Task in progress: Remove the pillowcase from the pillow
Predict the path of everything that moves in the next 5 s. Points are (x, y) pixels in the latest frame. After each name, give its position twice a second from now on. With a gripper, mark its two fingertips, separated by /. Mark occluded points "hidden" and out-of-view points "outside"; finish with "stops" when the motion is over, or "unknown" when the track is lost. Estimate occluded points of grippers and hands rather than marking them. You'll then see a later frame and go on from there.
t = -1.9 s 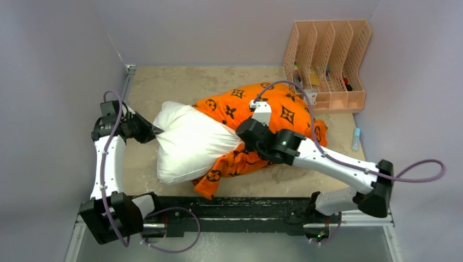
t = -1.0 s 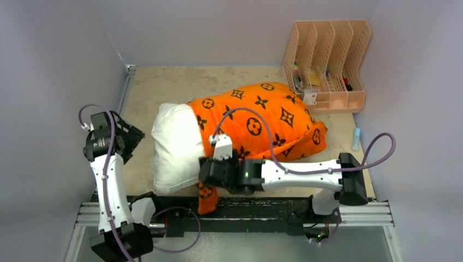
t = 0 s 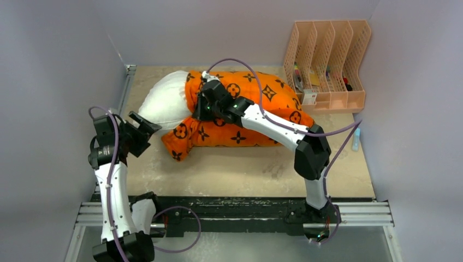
white pillow: (218, 109) (223, 111) (226, 114) (226, 120) (221, 127) (222, 128) (223, 127) (222, 127) (224, 136) (227, 150) (229, 154)
orange patterned pillowcase: (239, 112) (244, 115) (251, 117) (253, 122) (249, 129) (252, 131) (245, 131) (245, 131) (250, 138) (258, 151) (258, 156)
robot's left gripper: (149, 142)/(159, 126) (172, 127)/(173, 125) (163, 121)/(164, 120) (162, 138)/(163, 136) (163, 154)/(164, 153) (163, 157)/(164, 156) (160, 152)/(161, 150) (159, 155)/(161, 153) (140, 148)/(150, 136) (153, 120)/(163, 110) (168, 126)/(178, 116)
robot's right gripper: (195, 115)/(196, 115) (197, 124)/(198, 123) (238, 143)/(239, 143) (230, 140)/(235, 138) (185, 109)/(196, 103) (236, 104)/(236, 104) (242, 120)/(245, 119) (190, 88)/(209, 82) (212, 113)/(212, 113) (207, 136)/(207, 136) (208, 142)/(208, 142)

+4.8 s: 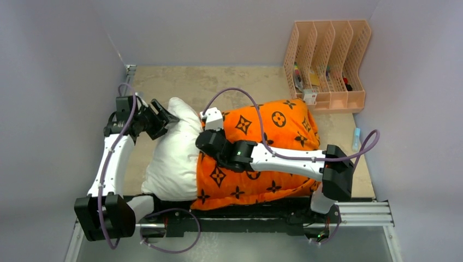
white pillow: (229, 153) (230, 155) (230, 157) (230, 159) (230, 161) (240, 163) (244, 168) (245, 168) (246, 168) (246, 164) (244, 160)
orange patterned pillowcase: (258, 156) (259, 158) (259, 160) (260, 162) (260, 164) (277, 163) (283, 165) (280, 166) (282, 165) (288, 161) (287, 156)
robot's left gripper: (169, 129)/(178, 119) (163, 113)/(174, 103) (190, 124)/(191, 123) (184, 126)/(185, 126) (181, 131)/(182, 130) (180, 133)/(181, 132) (182, 138)/(183, 138) (183, 141)/(184, 141) (181, 144)/(182, 143) (178, 142)/(179, 141) (173, 134)/(174, 133)
robot's right gripper: (207, 140)/(207, 140) (208, 143)/(208, 143) (206, 143)/(211, 141) (201, 127)/(216, 121) (212, 123)/(212, 123) (258, 114)/(258, 114) (251, 122)/(258, 121) (222, 111)/(240, 106) (238, 115)/(238, 115) (273, 107)/(273, 107) (252, 112)/(268, 109)

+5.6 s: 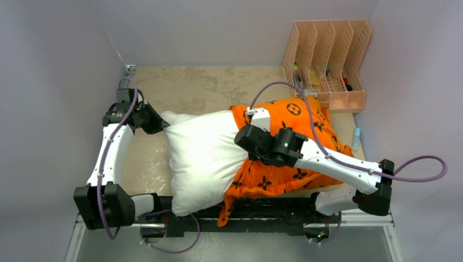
white pillow: (240, 154) (235, 151) (235, 144) (231, 135) (230, 132) (233, 135) (235, 132) (233, 130) (232, 129) (232, 131) (228, 131)
orange patterned pillowcase: (284, 149) (279, 149) (272, 146) (261, 139) (258, 139) (260, 141) (263, 139) (265, 138) (265, 135) (264, 137) (258, 138)
robot's left gripper: (166, 126)/(167, 125) (162, 118)/(163, 117) (144, 119)/(155, 106) (157, 136)/(165, 120) (165, 154)/(176, 139) (182, 145)/(182, 144) (179, 141)/(180, 140) (172, 137)/(173, 136) (165, 138)/(166, 136) (163, 151)/(174, 138) (168, 154)/(177, 139)
robot's right gripper: (254, 149)/(254, 149) (263, 143)/(263, 143) (235, 132)/(235, 132) (222, 113)/(222, 113) (217, 110)/(217, 110) (211, 123)/(224, 119) (204, 160)/(215, 147) (236, 153)/(236, 153) (244, 156)/(244, 156) (223, 150)/(223, 150) (207, 141)/(207, 141)

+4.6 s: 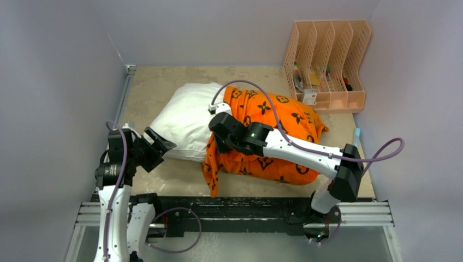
white pillow: (232, 131) (228, 131) (231, 130) (227, 130) (218, 135) (211, 139) stops
orange patterned pillowcase: (263, 138) (258, 139) (258, 140) (253, 142) (243, 147) (236, 152) stops
robot's left gripper: (163, 158)/(175, 144) (171, 153)/(180, 138) (192, 135)/(192, 134) (174, 131)/(174, 130) (161, 140)/(162, 139) (160, 146)/(161, 145) (157, 146)/(158, 145) stops
robot's right gripper: (217, 144)/(217, 144) (208, 142)/(208, 142) (216, 148)/(216, 148) (228, 167)/(228, 167) (238, 145)/(254, 139) (262, 136)/(262, 136) (291, 139)/(293, 140) (261, 116)/(265, 116) (301, 121)/(302, 122) (262, 119)/(271, 122) (319, 122)/(319, 122)

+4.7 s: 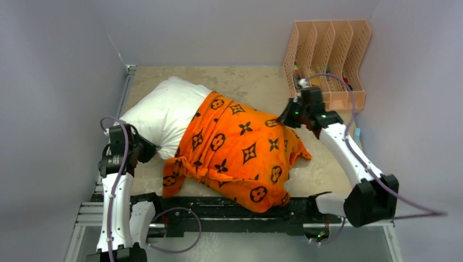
white pillow: (209, 140) (207, 141) (207, 141) (206, 140) (207, 146) (208, 152) (210, 157) (210, 165) (206, 170) (201, 168) (201, 166)
orange patterned pillowcase: (234, 152) (233, 153) (233, 155) (236, 157) (234, 160) (232, 165) (231, 171) (232, 178) (232, 182) (228, 179) (230, 178)
robot's left gripper: (157, 148)/(157, 147) (154, 149)/(155, 148) (155, 148)/(156, 147) (156, 149)/(157, 148) (156, 151)/(157, 149) (121, 121)/(132, 108) (174, 102)/(189, 95) (189, 118)/(207, 115) (185, 133)/(186, 133) (179, 137)/(180, 136) (173, 140)/(173, 139)
robot's right gripper: (278, 121)/(278, 121) (303, 122)/(308, 126) (237, 101)/(251, 101) (244, 118)/(244, 118) (273, 136)/(277, 137) (213, 111)/(232, 107) (223, 141)/(223, 141) (212, 151)/(212, 151) (206, 170)/(219, 162) (235, 149)/(252, 145) (267, 143)/(267, 143)

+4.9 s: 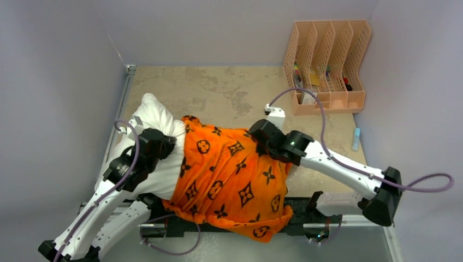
white pillow: (201, 166) (201, 166) (200, 167) (200, 167) (200, 167) (201, 167) (203, 166) (204, 165) (204, 161) (204, 149) (201, 133)
orange patterned pillowcase: (230, 178) (230, 178) (230, 178) (229, 179) (229, 179) (236, 176) (237, 173) (236, 170) (237, 166) (234, 156) (226, 143)
robot's left gripper: (172, 140)/(173, 139) (172, 140)/(173, 139) (169, 140)/(170, 140) (171, 140)/(172, 139) (168, 141)/(169, 141) (173, 137)/(174, 137) (175, 133)/(176, 132) (174, 127)/(175, 126) (175, 125)/(176, 124) (164, 119)/(178, 110) (152, 144)/(165, 130)
robot's right gripper: (261, 144)/(261, 144) (267, 137)/(271, 138) (222, 142)/(235, 138) (270, 133)/(270, 133) (243, 122)/(258, 121) (244, 147)/(244, 147) (264, 130)/(264, 130) (212, 180)/(220, 165) (198, 199)/(199, 183) (200, 150)/(200, 150) (196, 133)/(196, 133)

